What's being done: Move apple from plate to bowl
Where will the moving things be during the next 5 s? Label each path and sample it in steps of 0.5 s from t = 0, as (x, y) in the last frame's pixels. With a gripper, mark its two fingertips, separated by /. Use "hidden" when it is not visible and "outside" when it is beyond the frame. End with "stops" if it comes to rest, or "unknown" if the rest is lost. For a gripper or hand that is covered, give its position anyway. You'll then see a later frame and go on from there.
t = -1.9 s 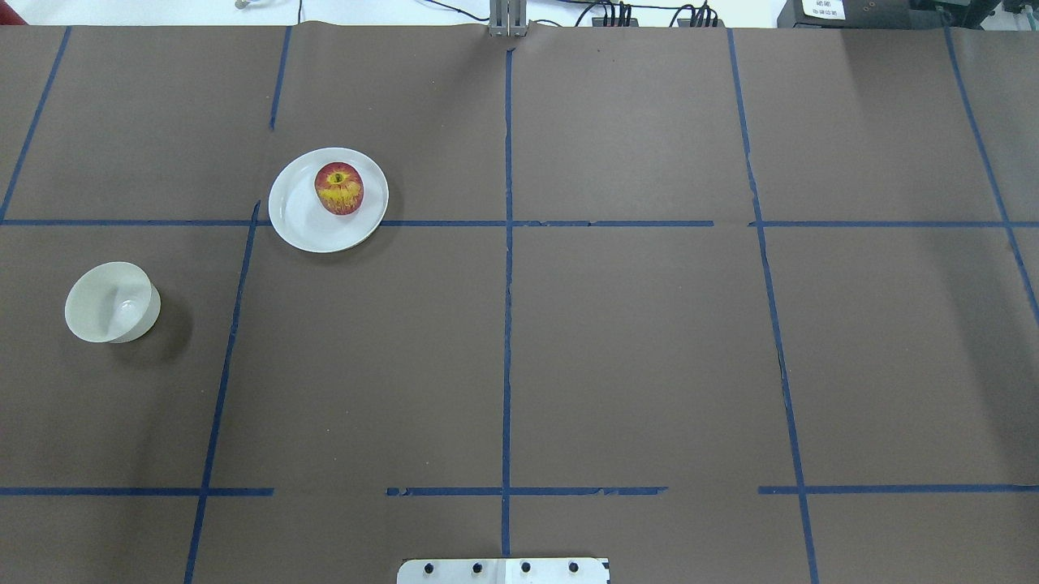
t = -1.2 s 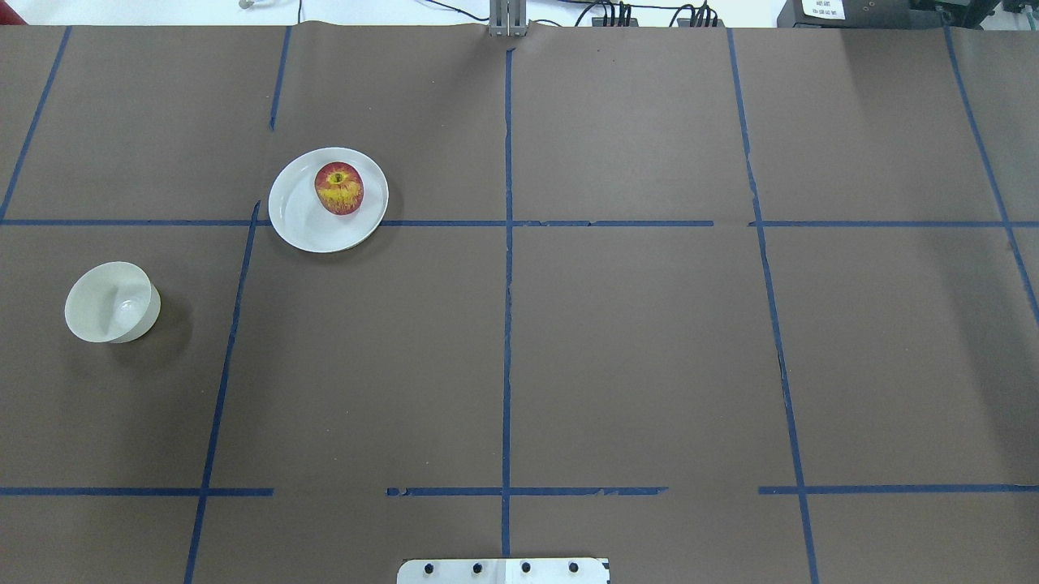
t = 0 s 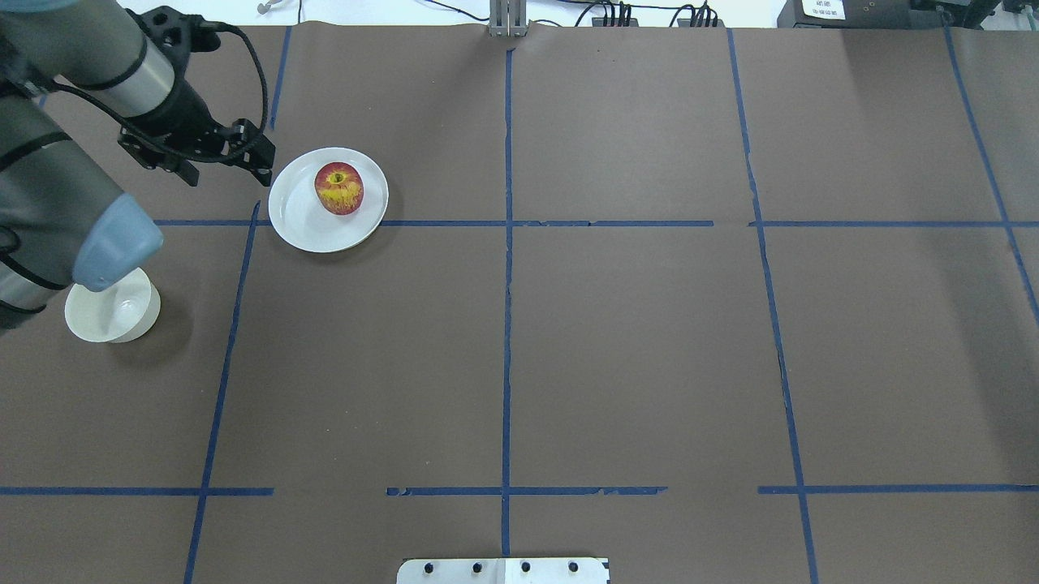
red and yellow apple: (339, 188) (339, 188) (339, 188) (339, 188) (339, 188) (339, 188) (339, 188) (309, 185) (270, 181) (231, 178) (185, 209)
robot's left gripper: (196, 178)/(263, 179) (276, 210)/(337, 208) (306, 193)/(364, 191) (302, 190)/(359, 188) (303, 189)/(360, 187) (306, 189)/(362, 187) (308, 191)/(363, 189) (314, 196)/(367, 194) (308, 171)/(351, 171) (229, 168)/(276, 171) (123, 233)/(170, 237)

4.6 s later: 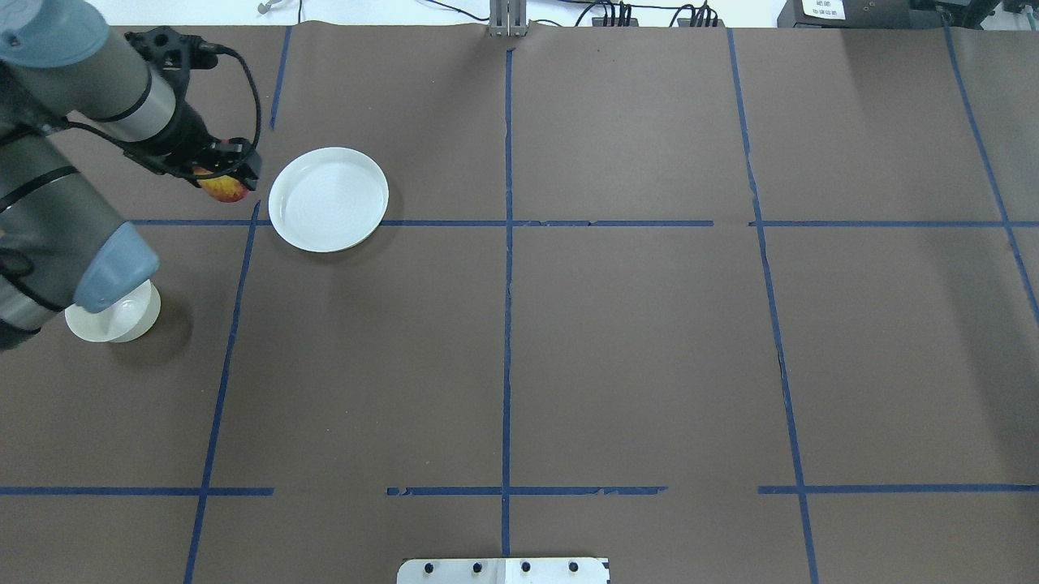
red and yellow apple: (222, 177) (176, 217) (129, 257) (99, 290) (107, 302) stops
robot's left gripper: (207, 179)/(254, 182) (104, 247)/(151, 251) (70, 279)/(117, 281) (79, 299)/(125, 300) (84, 307)/(130, 309) (76, 302)/(137, 306) (63, 268)/(123, 274) outside/(43, 222) outside outside outside

